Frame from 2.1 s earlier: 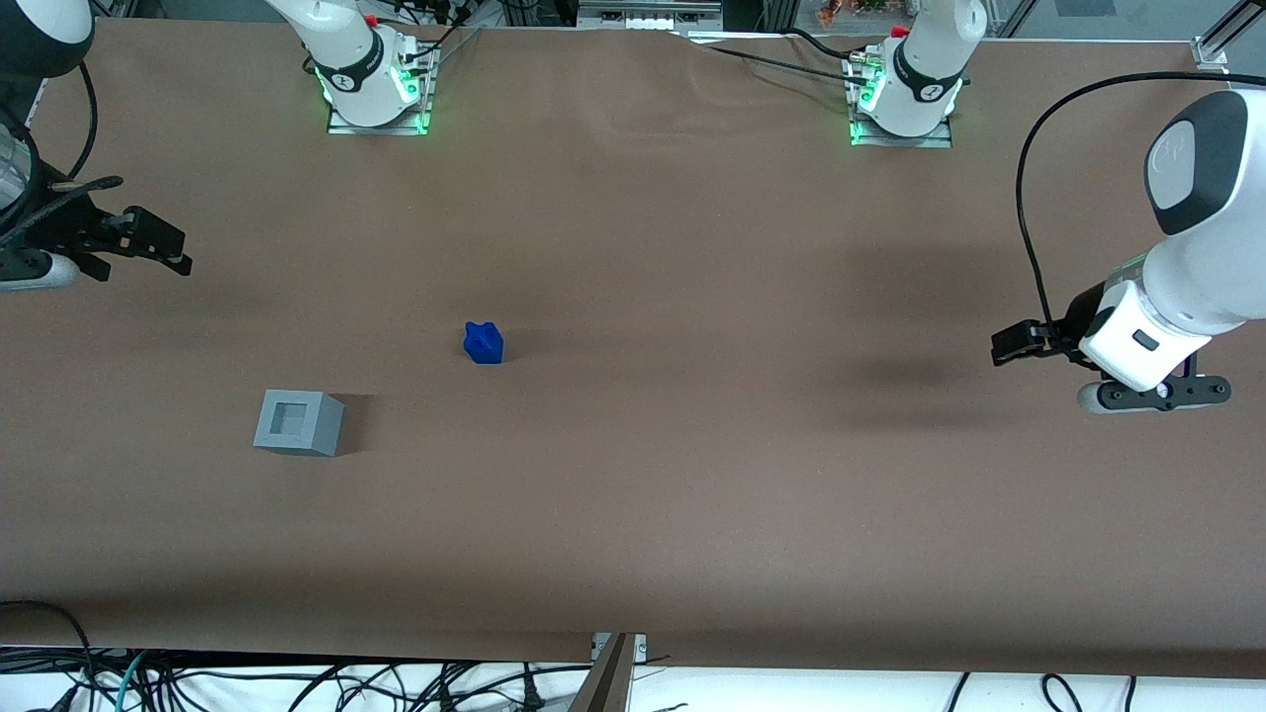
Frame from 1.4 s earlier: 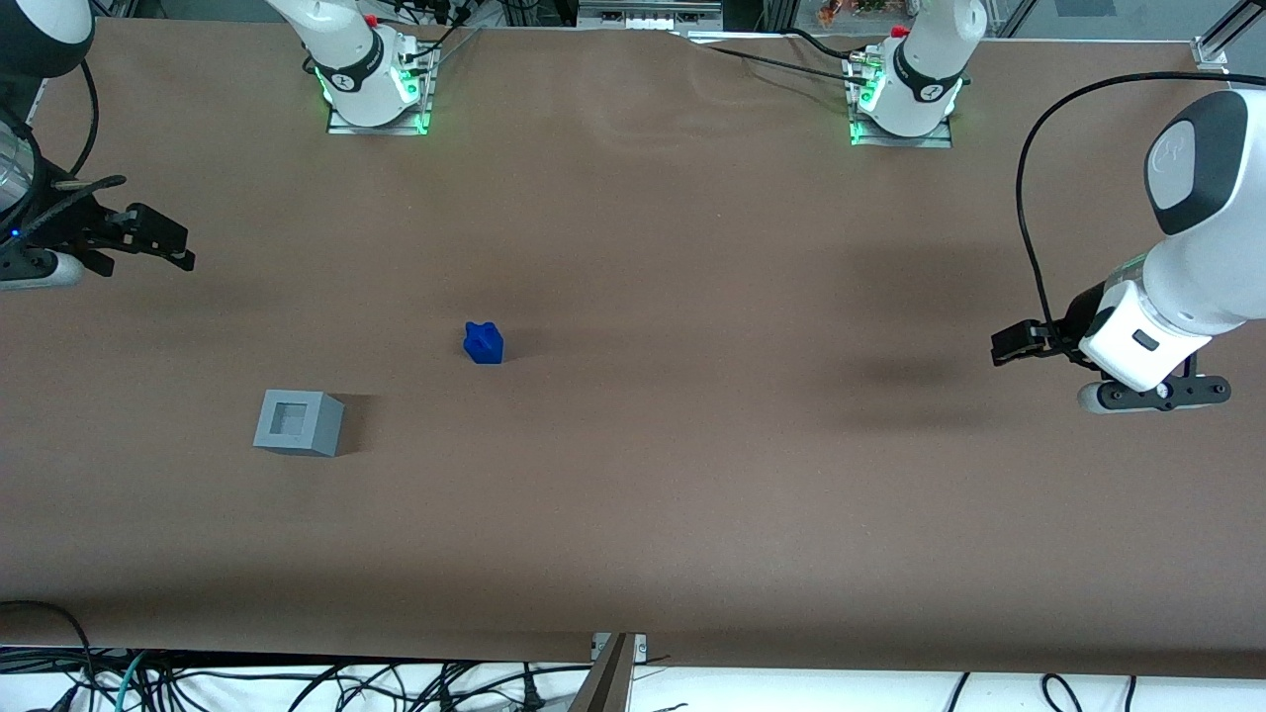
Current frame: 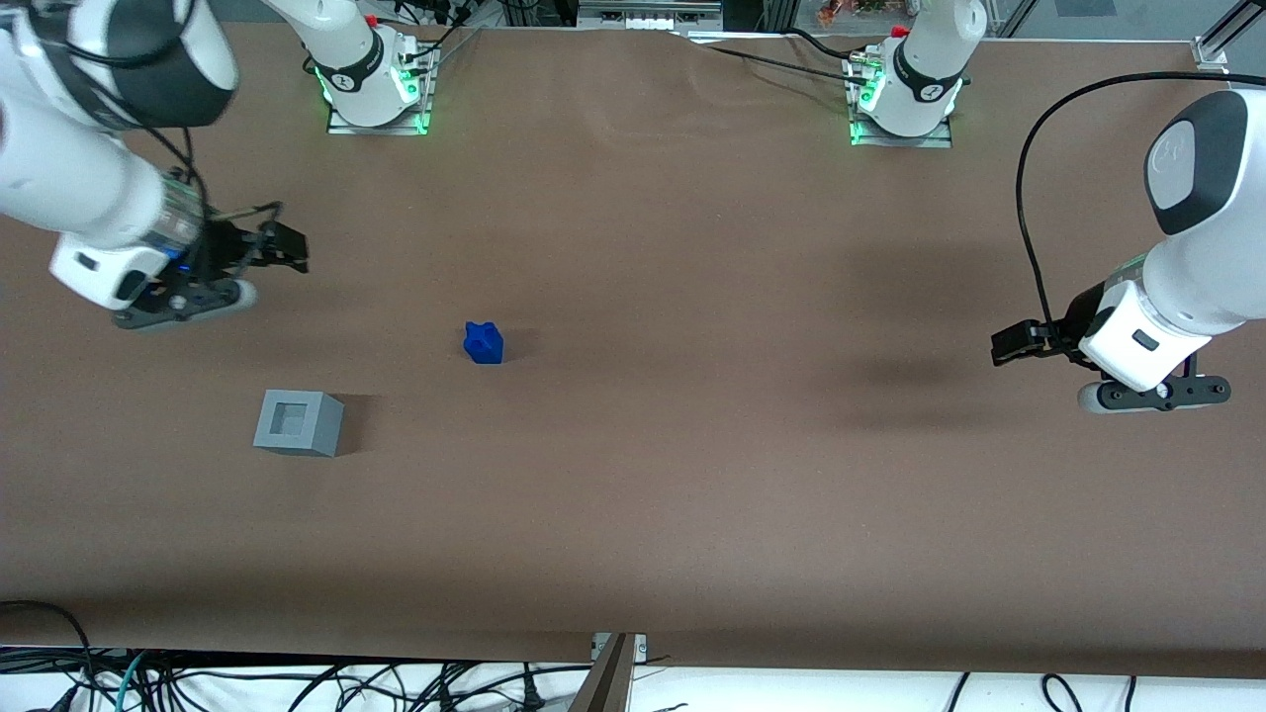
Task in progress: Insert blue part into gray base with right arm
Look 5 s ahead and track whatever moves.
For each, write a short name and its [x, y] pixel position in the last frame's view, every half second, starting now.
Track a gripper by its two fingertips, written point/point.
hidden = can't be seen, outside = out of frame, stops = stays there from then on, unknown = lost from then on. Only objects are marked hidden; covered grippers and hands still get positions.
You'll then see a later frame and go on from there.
blue part: [483, 342] [483, 342] [483, 342] [483, 342] [482, 343] [477, 347] [433, 353] [321, 362] [277, 375] [264, 384] [264, 404]
gripper: [233, 284]/[301, 267] [352, 312]/[416, 303] [425, 339]/[482, 340] [453, 345]/[505, 347] [460, 344]/[504, 346] [468, 345]/[496, 346] [415, 352]/[446, 353] [295, 364]/[330, 363] [247, 382]/[281, 381] [245, 381]/[280, 380] [245, 407]/[278, 407]

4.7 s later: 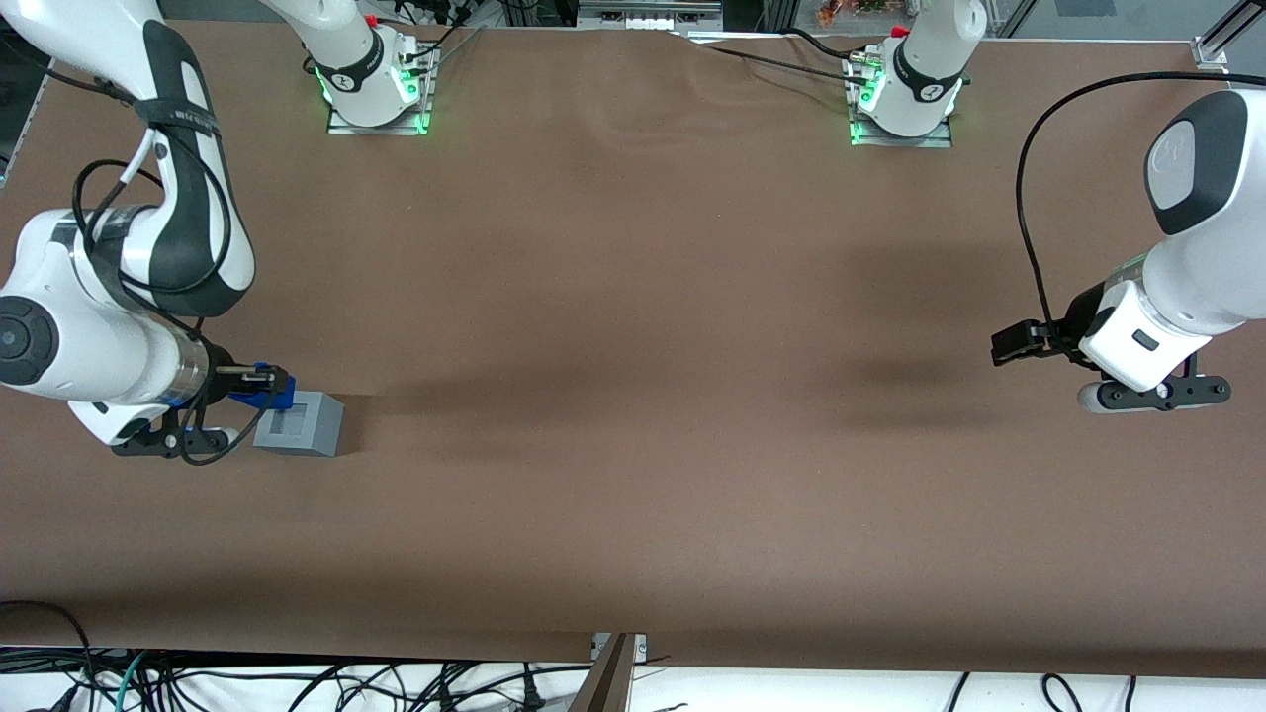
blue part: [265, 386] [264, 409] [269, 409] [270, 409] stops
gripper: [247, 387]/[281, 386] [247, 411]/[280, 411] [254, 408]/[286, 408] [253, 407]/[284, 408] [255, 410]/[287, 410] stops

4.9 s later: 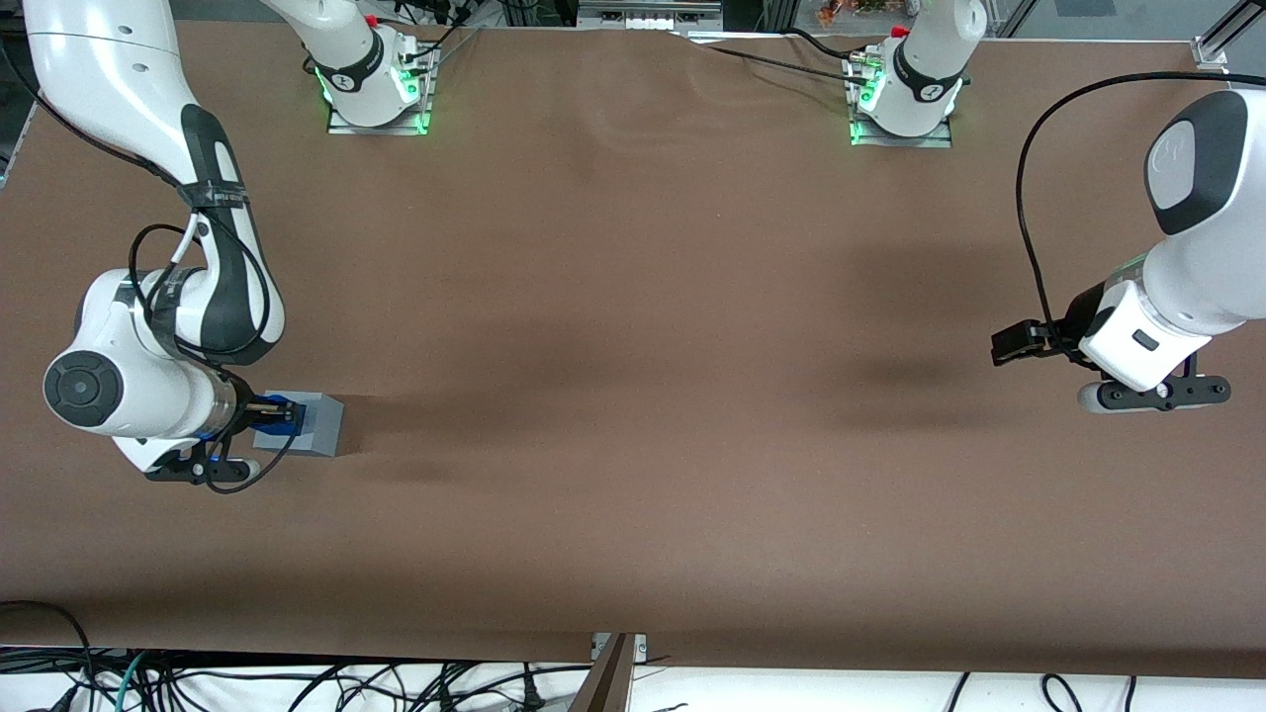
gripper: [261, 416]/[292, 416] [261, 416]/[292, 417] [261, 416]/[292, 417] [261, 416]/[292, 416] [261, 415]/[293, 416] [263, 414]/[294, 415] [268, 412]/[300, 413] [250, 413]/[307, 414] [194, 387]/[260, 389] [146, 319]/[221, 319] [128, 240]/[202, 241]

